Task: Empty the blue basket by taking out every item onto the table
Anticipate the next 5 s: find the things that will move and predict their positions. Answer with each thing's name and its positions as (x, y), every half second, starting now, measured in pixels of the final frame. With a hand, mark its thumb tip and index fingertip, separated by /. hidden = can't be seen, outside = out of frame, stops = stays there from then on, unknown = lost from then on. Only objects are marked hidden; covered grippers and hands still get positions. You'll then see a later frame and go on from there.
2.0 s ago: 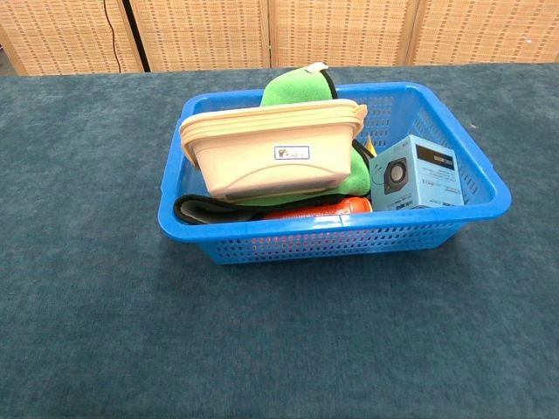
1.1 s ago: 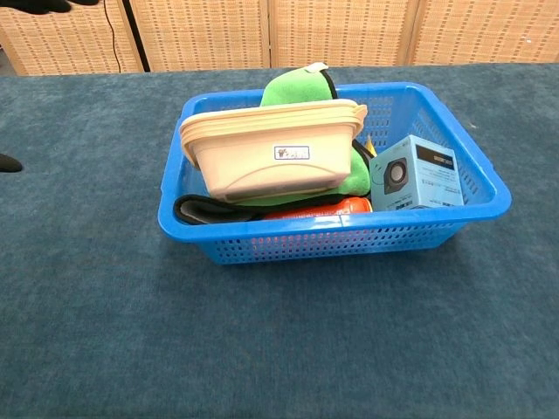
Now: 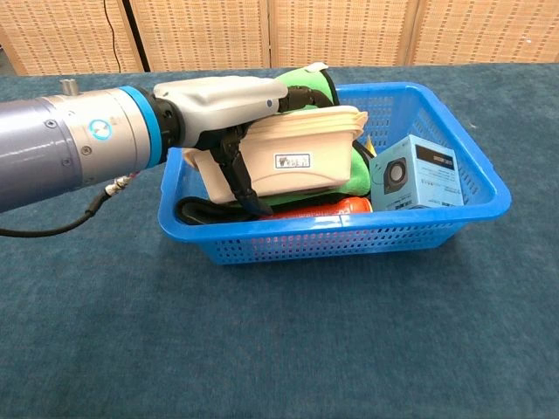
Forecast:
beige plastic container: (274, 155) (273, 115) (129, 3) (39, 39) (69, 125) (67, 131) stops
green cloth: (288, 153) (288, 153) (288, 153) (288, 153) (288, 153) (288, 153) (288, 153) (297, 151) (319, 143) (275, 122) (133, 23)
white and yellow snack bag: (299, 166) (299, 166) (299, 166) (299, 166) (299, 166) (299, 166) (299, 166) (307, 165) (328, 164) (314, 165) (313, 165)
left robot hand: (270, 212)/(335, 108) (285, 161)/(325, 59) (155, 6)/(192, 0) (53, 63)/(83, 0) (65, 125)/(86, 36) (124, 106)/(162, 0) (208, 149)/(284, 62) (242, 182)/(318, 123) (288, 162)/(333, 133) (306, 113)/(328, 101) outside

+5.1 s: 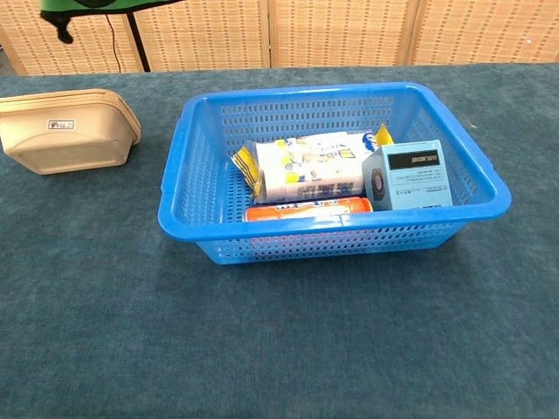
green cloth: (105, 3) (156, 124) stops
white and yellow snack bag: (313, 165) (313, 165) (313, 165) (313, 165) (313, 165) (313, 165) (313, 165) (313, 165) (318, 132) (269, 38) (152, 37)
left robot hand: outside (88, 25)/(144, 0) (198, 85)/(255, 26) (277, 162)/(323, 80) (292, 186)/(331, 108) (294, 198)/(327, 123) (295, 204)/(328, 133) (303, 202)/(326, 137) (307, 166)/(324, 97) (254, 77)/(266, 3) (149, 54)/(169, 0)

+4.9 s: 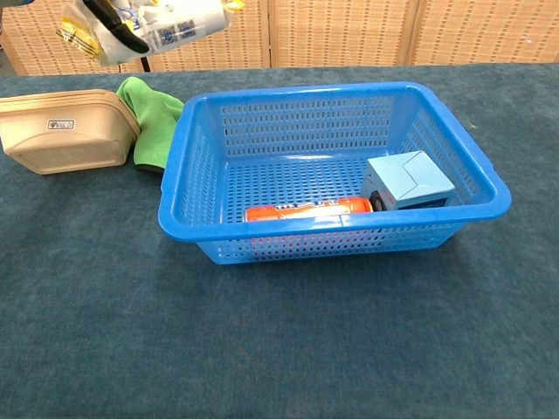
white and yellow snack bag: (150, 22) (161, 98) (159, 101) (159, 101) hidden (159, 101) hidden (159, 101) stops
light blue speaker box: (406, 190) (406, 190) (406, 190) (406, 190) (407, 189) (409, 178) (336, 126) (161, 36) (55, 86) hidden (2, 199)
left robot hand: (147, 50)/(162, 0) (157, 72)/(197, 0) (252, 132)/(303, 40) (357, 195)/(387, 112) (388, 208)/(411, 134) (400, 183)/(416, 135) (321, 124)/(339, 86) (134, 23)/(155, 14) (19, 88)/(63, 43) outside outside

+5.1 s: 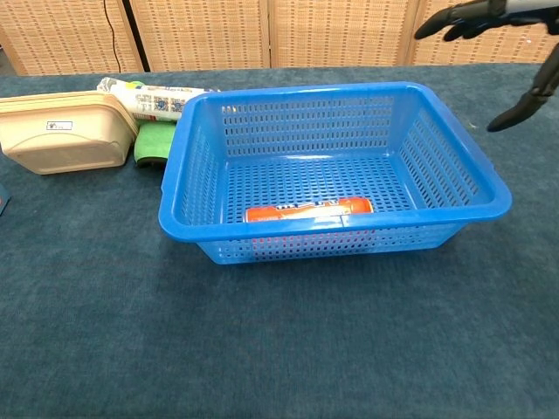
orange drink can: (308, 220) (308, 220) (308, 220) (308, 220) (307, 219) (304, 214) (300, 206) (307, 163) (365, 69) (460, 15) (518, 62)
right robot hand: (489, 129)/(416, 37) (378, 169)/(307, 92) (360, 213)/(292, 148) (362, 233)/(290, 168) (358, 235)/(291, 177) (346, 230)/(290, 186) (333, 222)/(293, 186) (325, 173)/(298, 134) (340, 118)/(319, 76) outside (523, 59)/(514, 12)

